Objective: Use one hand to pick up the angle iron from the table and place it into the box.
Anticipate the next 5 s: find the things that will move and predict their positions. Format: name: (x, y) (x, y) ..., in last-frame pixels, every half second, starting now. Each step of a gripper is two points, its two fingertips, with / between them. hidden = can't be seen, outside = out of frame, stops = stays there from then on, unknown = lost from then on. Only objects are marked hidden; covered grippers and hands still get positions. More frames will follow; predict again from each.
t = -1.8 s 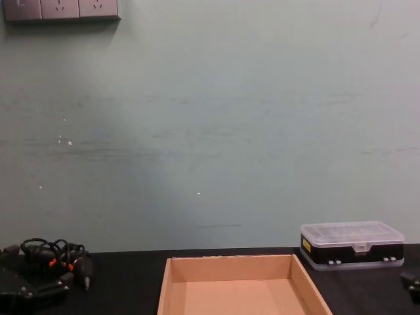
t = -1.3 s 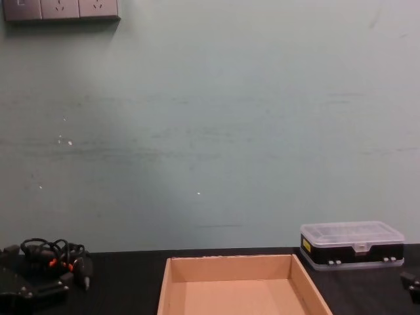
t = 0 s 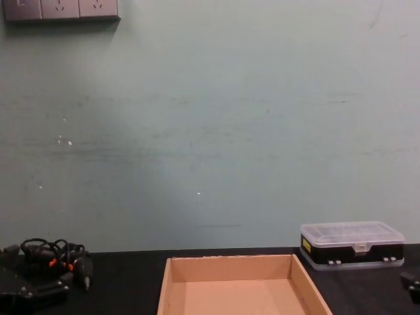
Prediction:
robot's right gripper: (406, 281)/outside (406, 281)/outside (400, 276)/outside (393, 258)/outside (410, 307)/outside outside outside outside outside outside outside

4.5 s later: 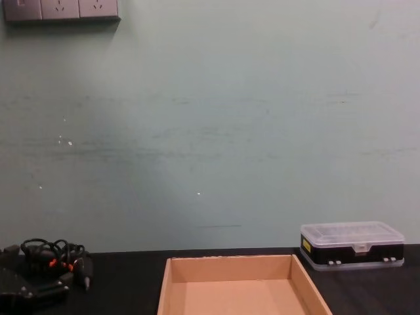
silver angle bracket: hidden hidden hidden hidden hidden hidden (306, 242) (293, 253) (272, 271) (274, 282) (275, 293)
robot's right gripper: outside outside outside outside outside (350, 265)/(363, 244) (313, 233)/(330, 217) (269, 257)/(285, 242) (257, 271)/(273, 256) (260, 282)/(276, 267) (260, 290)/(281, 269)

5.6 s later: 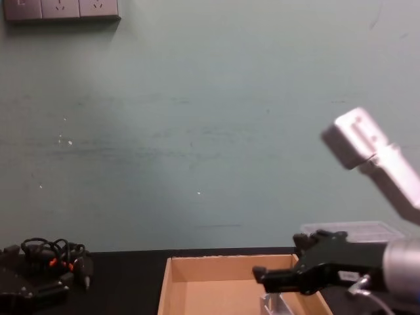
robot's right gripper: (257, 276)/(295, 243) (308, 251)/(350, 217) outside/(373, 273) outside outside outside outside outside outside outside outside

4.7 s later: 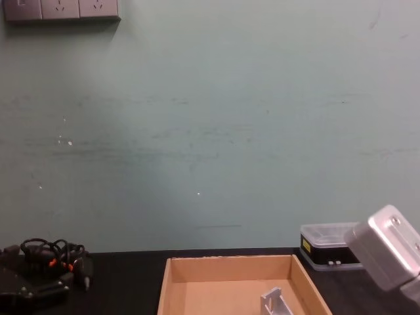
silver angle bracket: hidden hidden (296, 262) (270, 240) (260, 243) (260, 245) (249, 255) (240, 267) (241, 284) (243, 293) (243, 293)
robot's right gripper: outside outside (281, 254)/(303, 238) (249, 240)/(269, 226) (245, 244)/(264, 232) (248, 245)/(267, 234) (233, 258)/(251, 246) (224, 269)/(242, 256) (219, 275)/(249, 254) (226, 252)/(266, 226) (268, 246)/(307, 213)

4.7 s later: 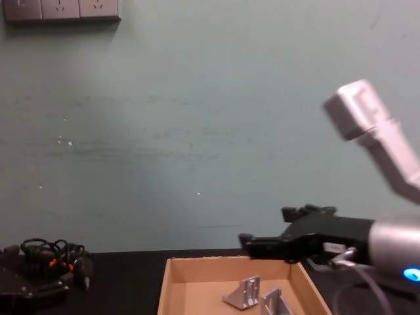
robot's right gripper: (243, 243)/(283, 215) (276, 271)/(309, 228) outside/(275, 311) outside outside outside outside outside outside outside outside

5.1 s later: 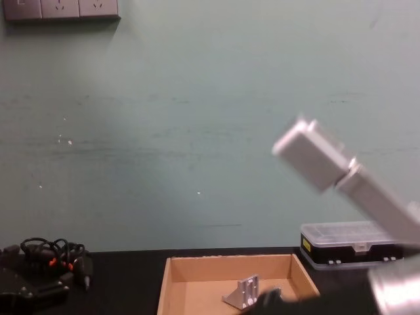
silver angle bracket: hidden hidden (211, 287) (213, 293) (216, 301) (219, 310) (220, 313) stops
robot's right gripper: outside (241, 233)/(245, 228) (216, 265)/(220, 261) (208, 289)/(212, 284) (211, 294)/(214, 289) (213, 296)/(220, 286) (204, 304)/(228, 275) (200, 280)/(238, 241) (263, 232)/(303, 201) (329, 234)/(371, 207) (345, 249)/(388, 223)

